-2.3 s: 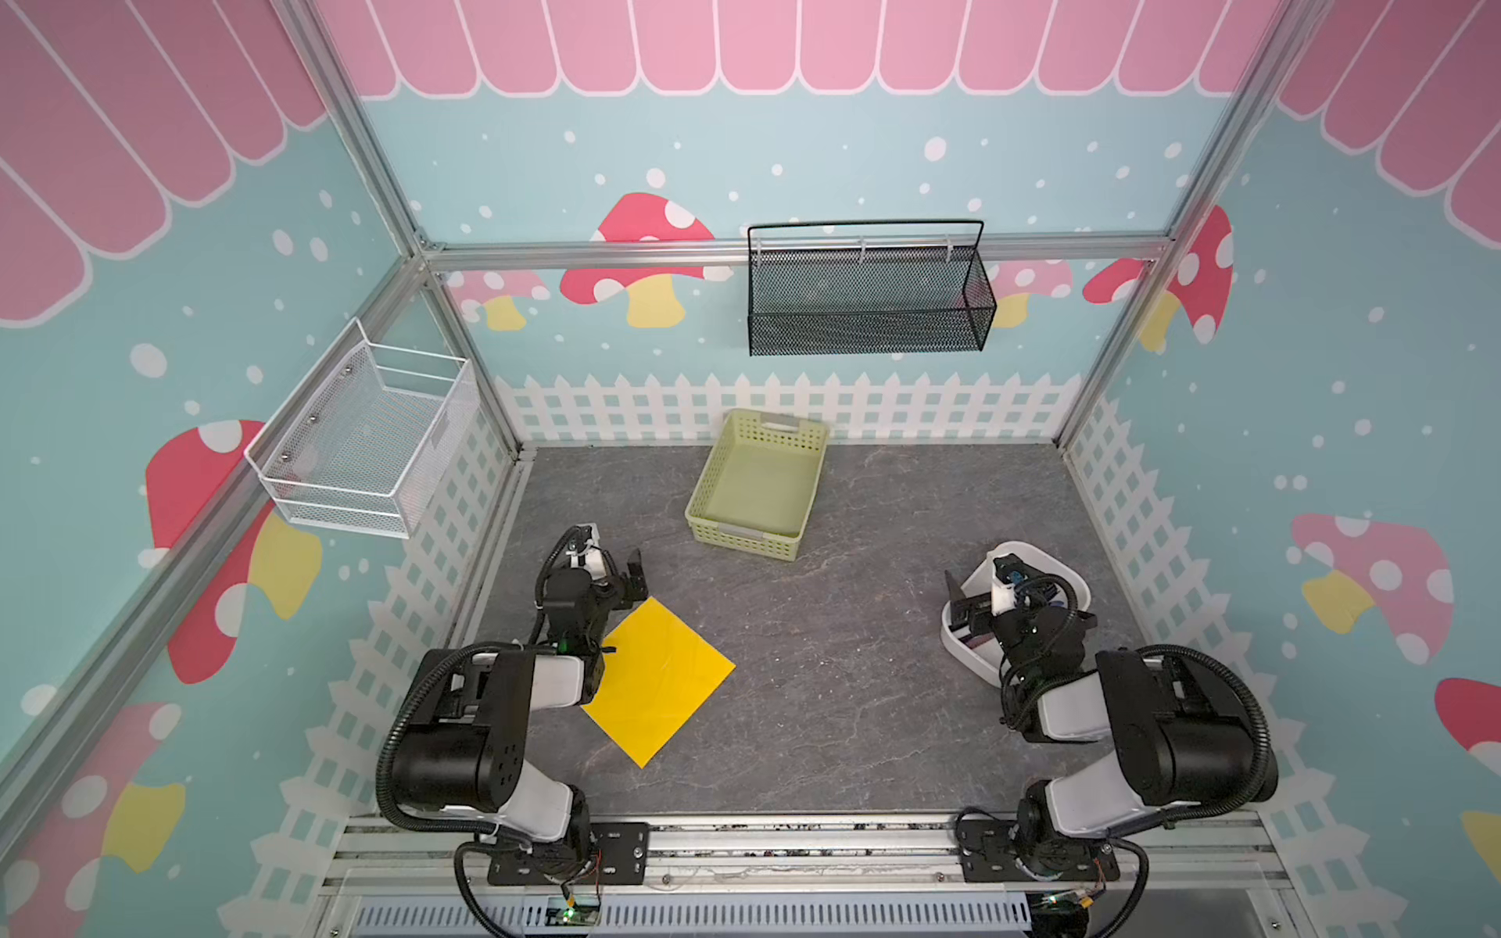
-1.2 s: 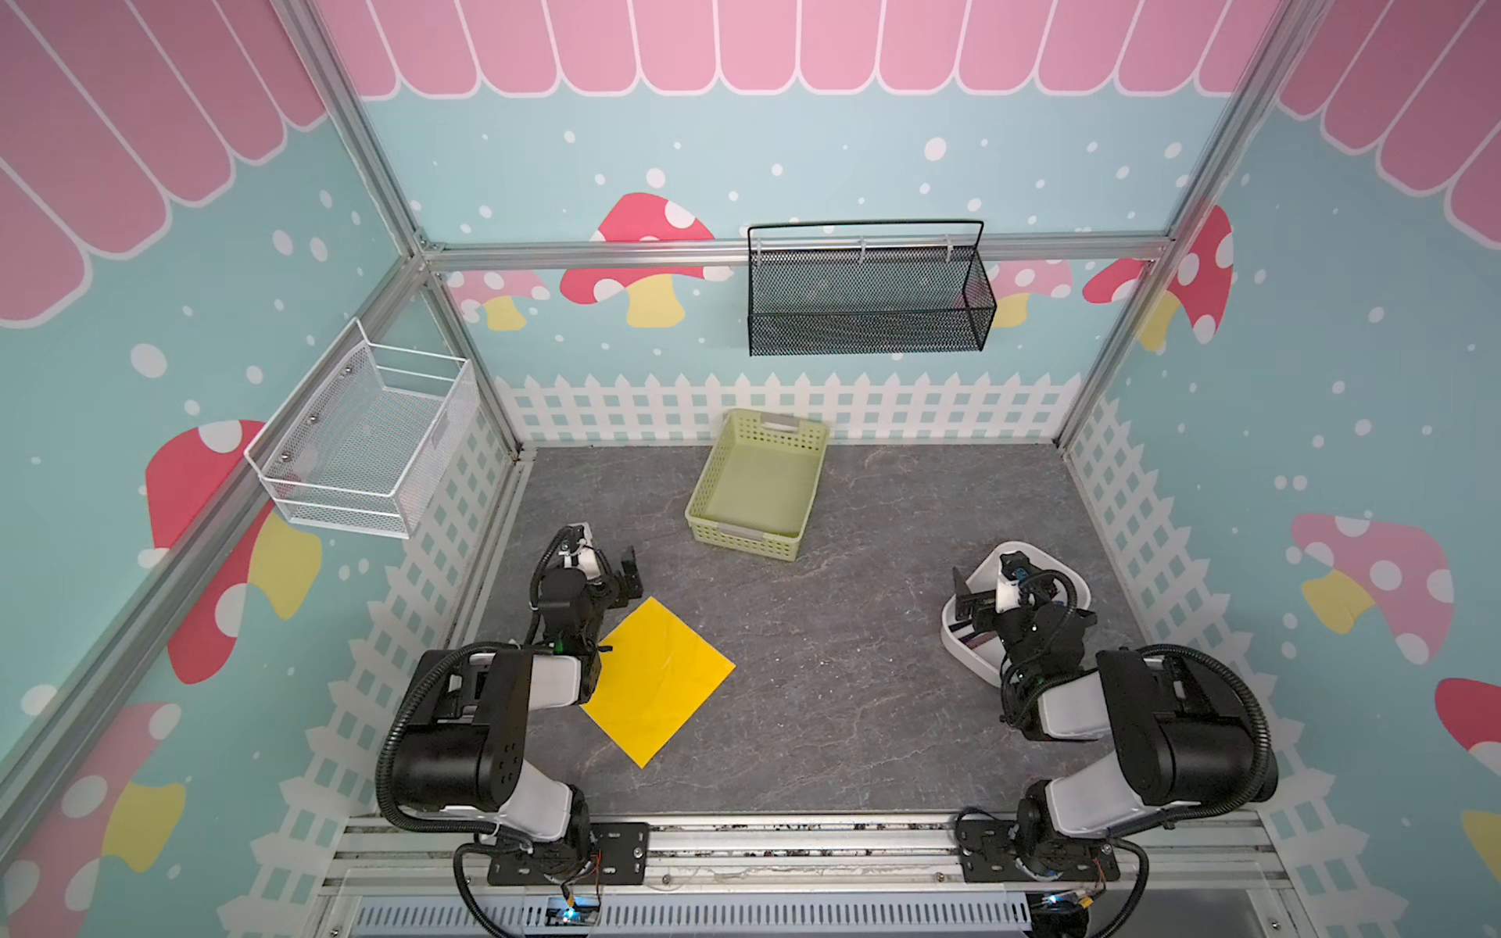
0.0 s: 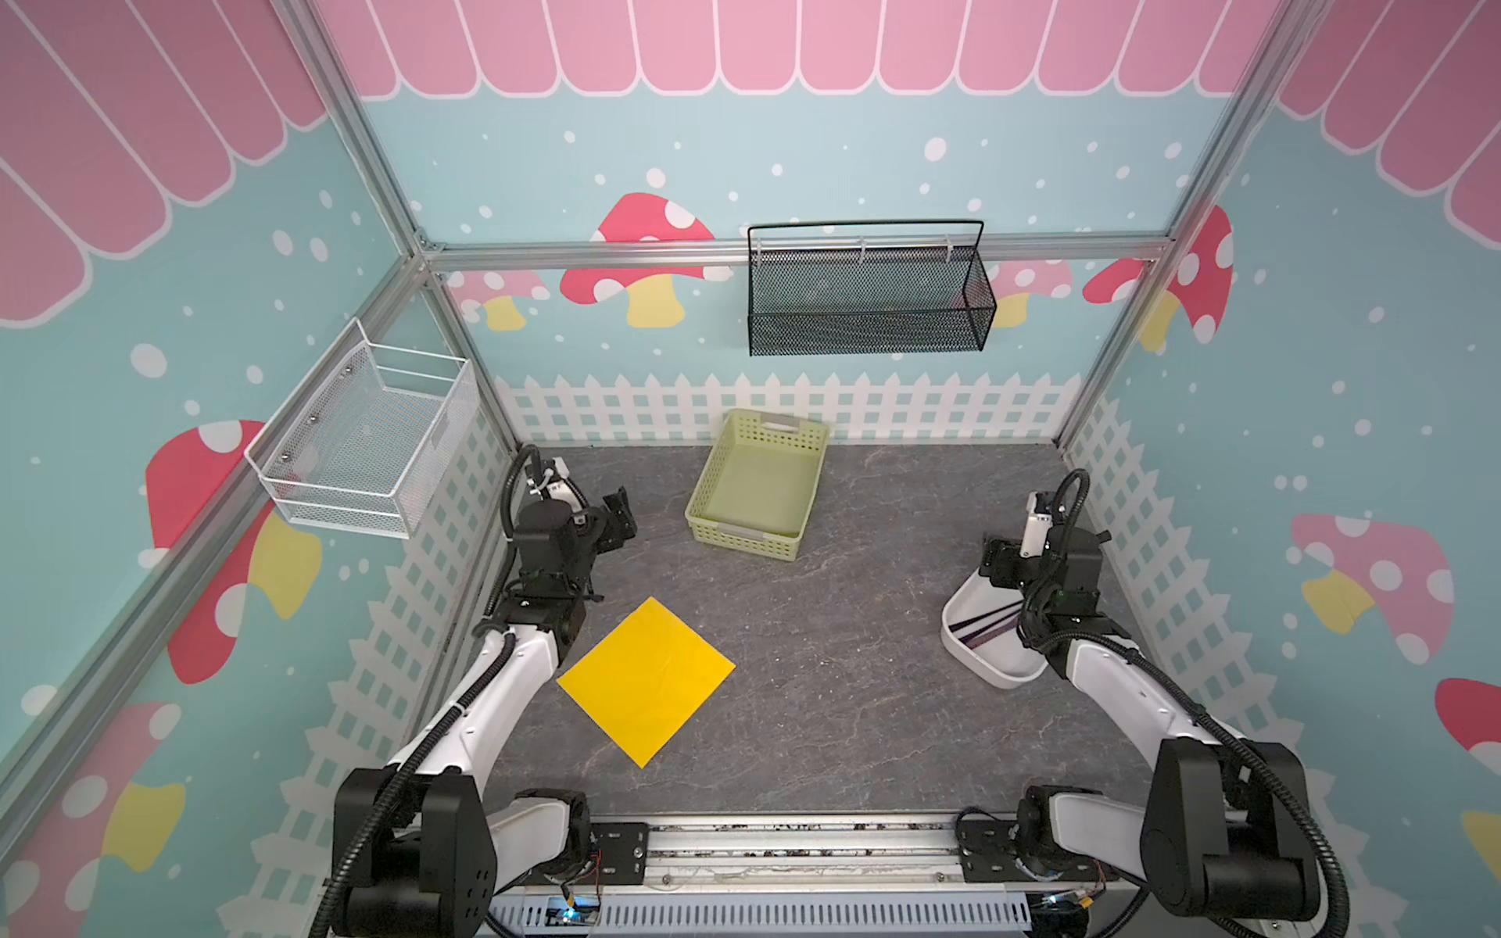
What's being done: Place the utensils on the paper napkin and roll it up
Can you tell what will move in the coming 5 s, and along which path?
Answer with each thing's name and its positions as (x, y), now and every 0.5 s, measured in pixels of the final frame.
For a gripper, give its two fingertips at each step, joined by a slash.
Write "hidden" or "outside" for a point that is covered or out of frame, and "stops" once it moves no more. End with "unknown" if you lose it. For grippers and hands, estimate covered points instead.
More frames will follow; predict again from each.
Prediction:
green plastic basket: (760, 483) (760, 483) (760, 483) (760, 483) (760, 483) (760, 483) (760, 483) (737, 498) (713, 509) stops
white plastic tub: (1013, 614) (1013, 614) (1013, 614) (988, 605) (963, 595) (919, 567) (882, 527) (851, 518) (840, 521) (882, 532) (888, 532)
purple spoon: (1009, 607) (1009, 607) (1009, 607) (980, 599) (951, 590) (910, 562) (871, 524) (840, 516) (830, 518) (873, 530) (879, 530)
purple fork: (1006, 619) (1006, 619) (1006, 619) (980, 609) (953, 599) (912, 571) (873, 531) (843, 523) (833, 525) (875, 537) (881, 535)
purple knife: (1011, 624) (1011, 624) (1011, 624) (987, 614) (963, 604) (921, 574) (882, 536) (851, 526) (842, 528) (884, 539) (889, 538)
robot's left gripper: (571, 506)/(620, 491) (592, 515)/(642, 506) (594, 524)/(643, 516) (599, 530)/(645, 523) (654, 526)/(695, 523) (670, 514)/(710, 510) (663, 511)/(703, 507) (647, 543)/(687, 540) (630, 558)/(660, 554) (651, 524)/(663, 523) (657, 498)/(671, 498)
robot's right gripper: (987, 534)/(1036, 540) (1023, 568)/(1064, 585) (1041, 618)/(1075, 642) (1036, 627)/(1044, 632) (1007, 607)/(1010, 609) (960, 572)/(962, 573) (920, 528)/(922, 529) (880, 514)/(882, 514) (876, 516)/(878, 516) (919, 530)/(922, 531) (927, 529)/(930, 530)

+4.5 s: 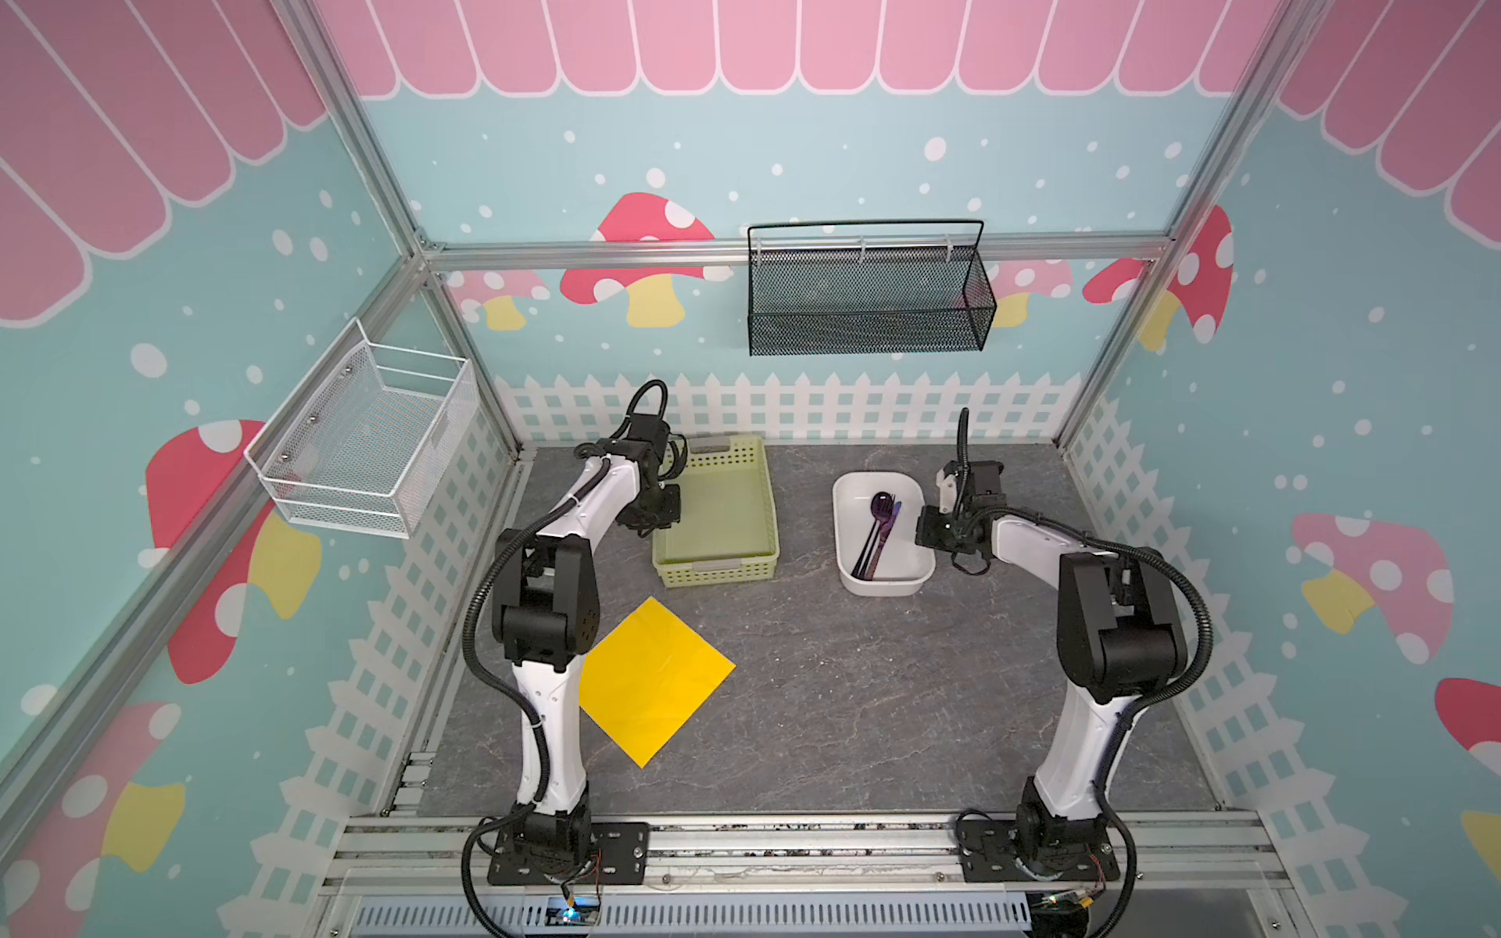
yellow paper napkin: (645, 680) (645, 680) (645, 680) (645, 680) (674, 682) (745, 686) (792, 687) (816, 687) stops
robot's left gripper: (651, 524)/(663, 523) (657, 498)/(671, 498) (636, 528)/(661, 528) (659, 656)/(686, 656) (707, 684)/(732, 681) (790, 694)/(814, 692) (859, 691)/(883, 687) (864, 664)/(891, 661) (787, 671)/(813, 670) (781, 680)/(807, 678) (776, 678)/(803, 678)
robot's right gripper: (919, 530)/(922, 531) (927, 529)/(930, 530) (926, 518)/(945, 522) (924, 515)/(960, 520) (928, 520)/(966, 526) (931, 524)/(969, 529) (932, 527)/(970, 531) (932, 525)/(969, 529) (932, 527)/(968, 531) (932, 527)/(967, 531) (925, 535)/(954, 538)

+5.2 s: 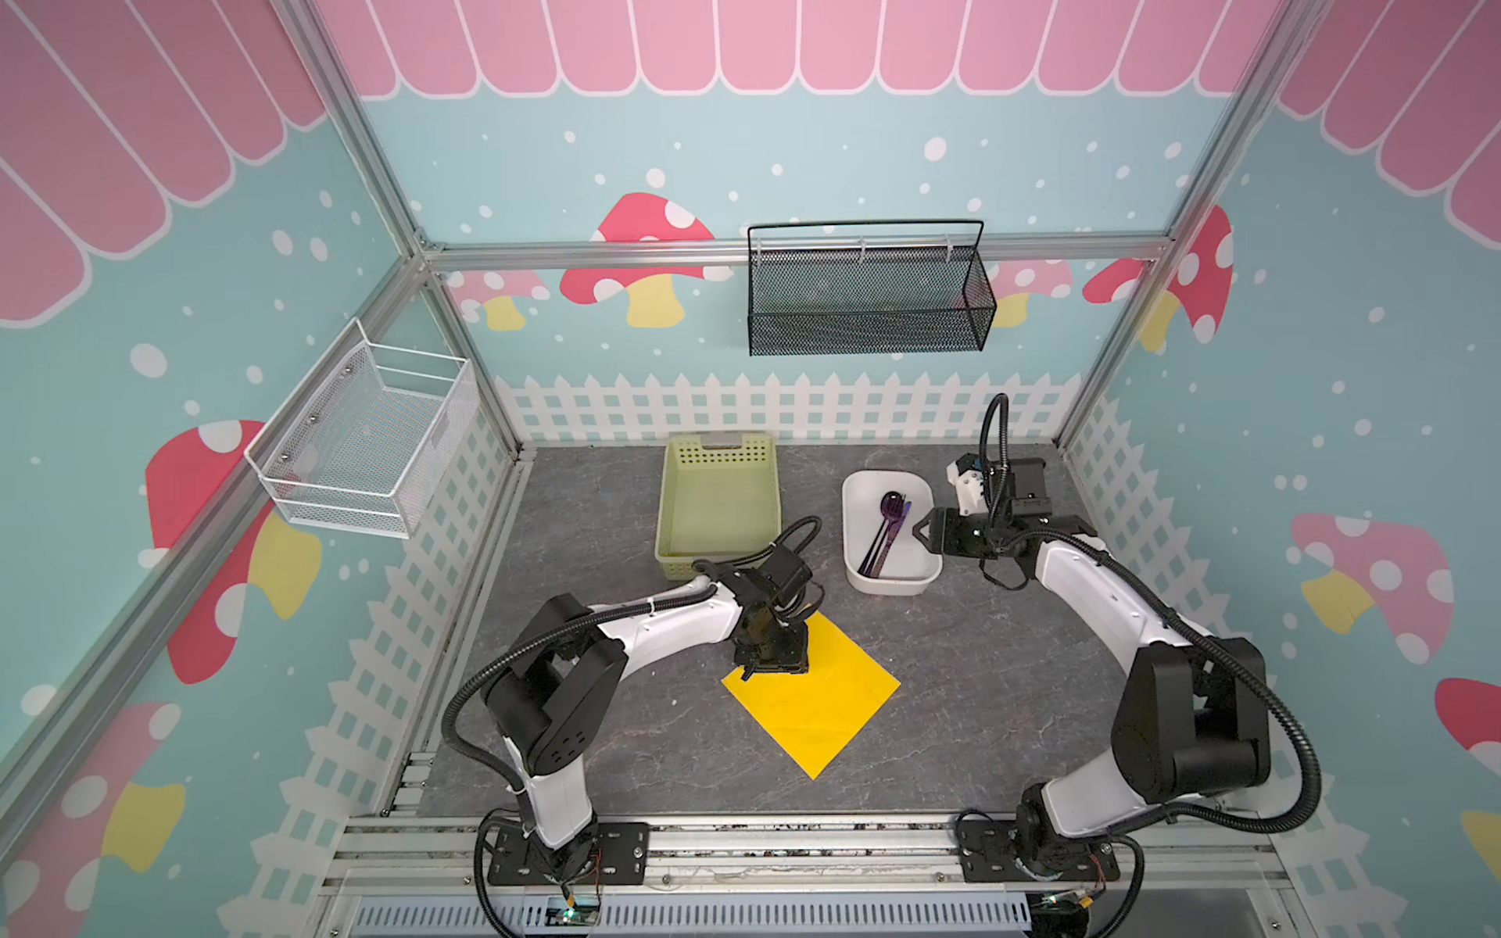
robot's left gripper: (779, 669)/(805, 669) (738, 578)/(764, 579) (700, 546)/(727, 552) (680, 540)/(707, 543) (676, 540)/(703, 542) (676, 542)/(703, 544) (676, 545)/(703, 545) (677, 545)/(704, 545) (677, 545)/(703, 545) (677, 545)/(703, 545) (699, 544)/(724, 544)
robot's right gripper: (916, 530)/(939, 533) (902, 511)/(913, 513) (881, 513)/(890, 515) (873, 513)/(880, 514) (877, 521)/(883, 522) (877, 526)/(883, 527) (876, 524)/(881, 524) (877, 523)/(878, 523) (880, 508)/(881, 508) (881, 501)/(882, 501) (877, 488)/(878, 488)

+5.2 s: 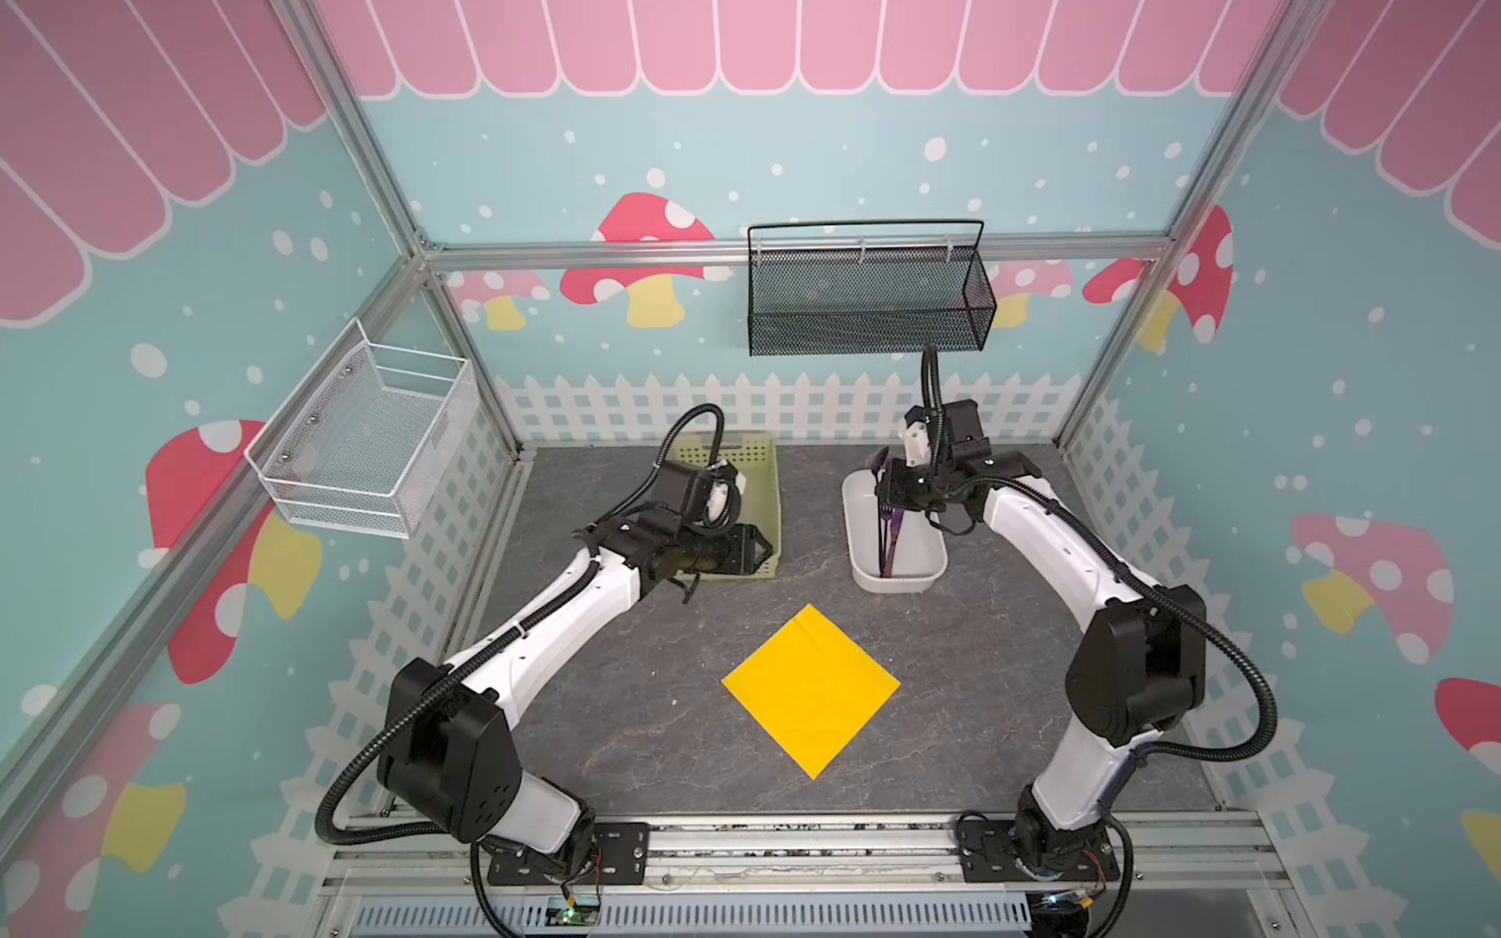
purple spoon: (879, 511) (868, 507) (857, 513) (851, 519) (847, 523) (847, 521) (862, 484) stops
robot's left gripper: (744, 549)/(768, 550) (847, 551)/(872, 551) (852, 548)/(870, 548) (853, 544)/(862, 544) (854, 544)/(857, 544) (858, 541)/(859, 541) (884, 512)/(885, 512) stops
robot's right gripper: (878, 489)/(879, 489) (867, 488)/(868, 488) (855, 490)/(856, 491) (849, 504)/(850, 504) (847, 506)/(848, 506) (868, 475)/(882, 477) (868, 473)/(875, 467) (882, 481)/(886, 468) (867, 492)/(868, 482) stops

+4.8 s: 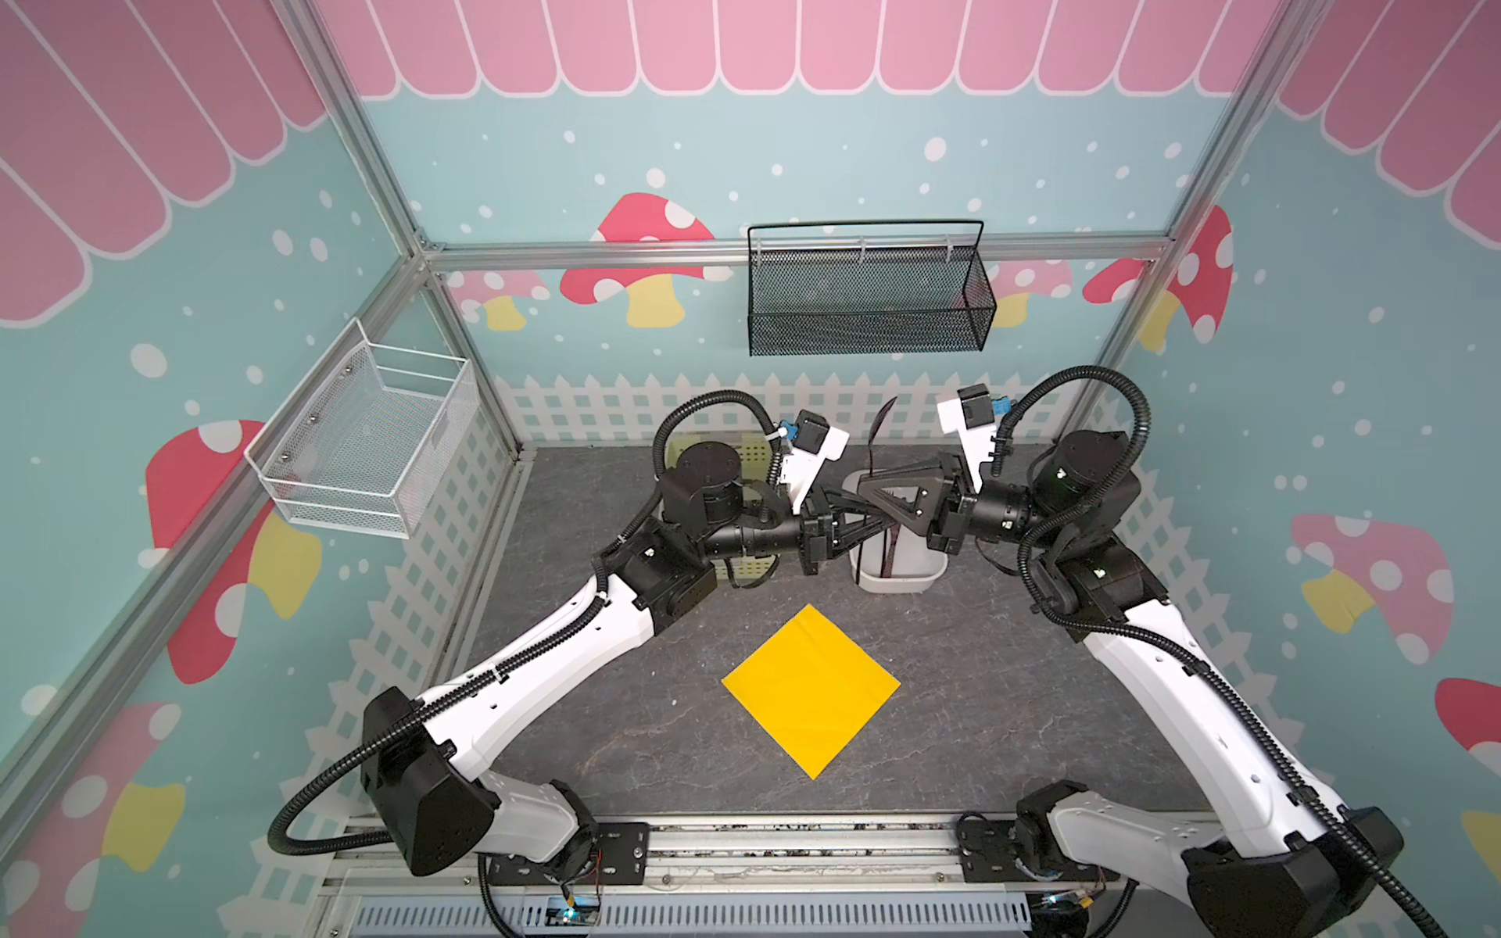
purple spoon: (868, 485) (867, 486) (853, 497) (820, 586) (807, 649) (798, 661) stops
robot's left gripper: (894, 517)/(895, 518) (886, 511)/(893, 520) (789, 500)/(804, 509) (689, 517)/(707, 521) (671, 529)/(690, 531) stops
robot's right gripper: (859, 484)/(859, 482) (858, 484)/(858, 482) (846, 490)/(847, 489) (806, 601)/(808, 601) (804, 651)/(806, 651) (795, 653)/(798, 653) stops

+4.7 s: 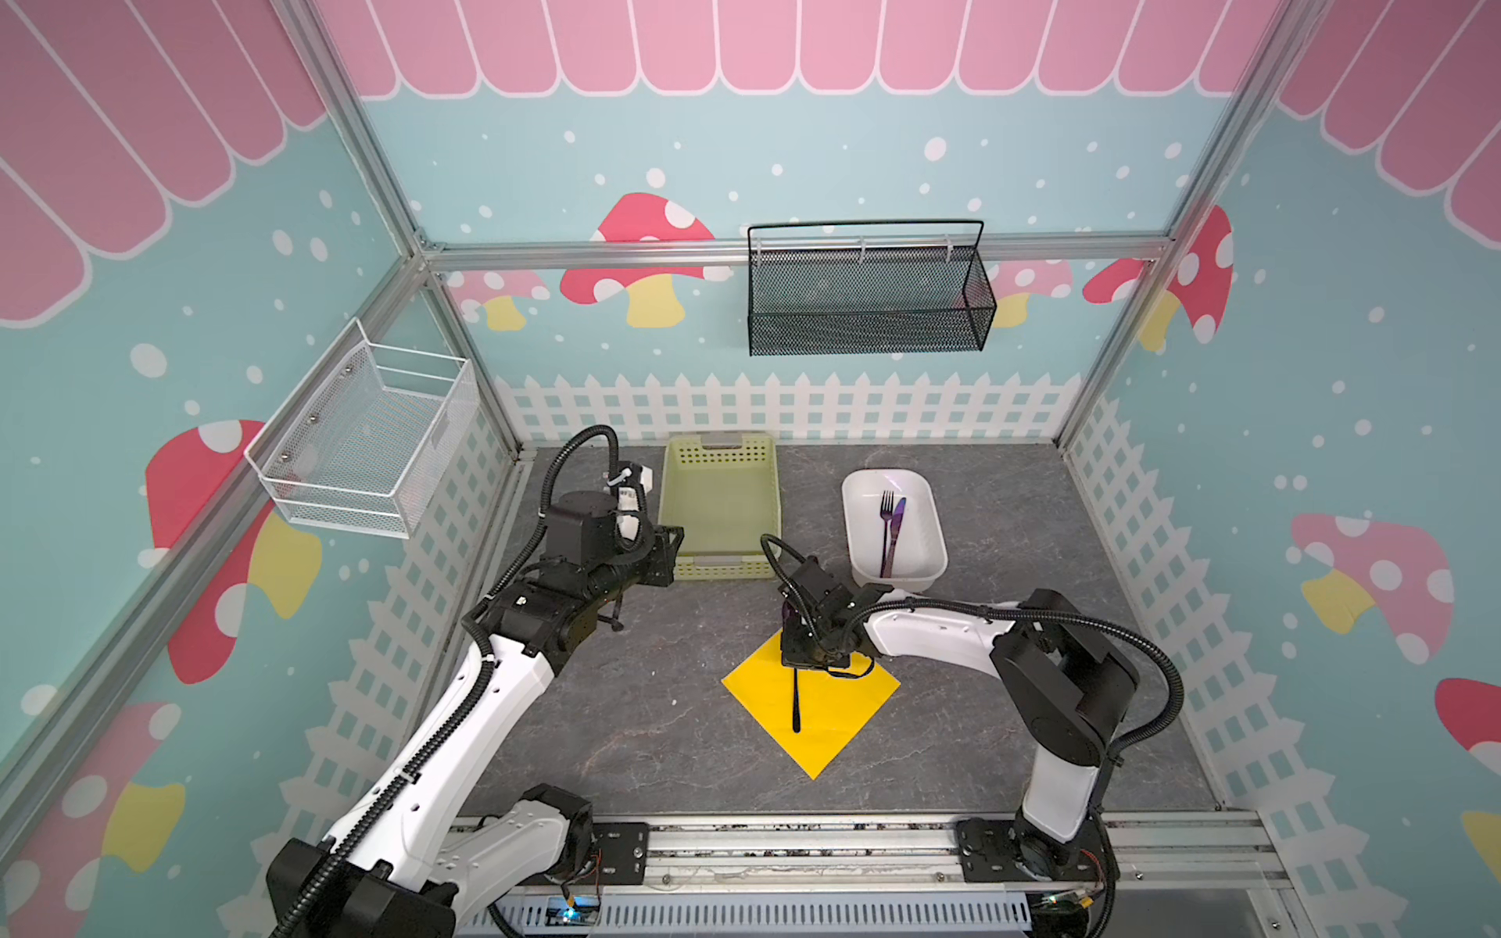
robot's right gripper: (791, 655)/(794, 655) (790, 656)/(795, 656) (790, 655)/(796, 656) (793, 656)/(796, 656) (793, 656)/(795, 656) (795, 652)/(799, 653) (816, 579)/(819, 580) (876, 536)/(880, 536) stops

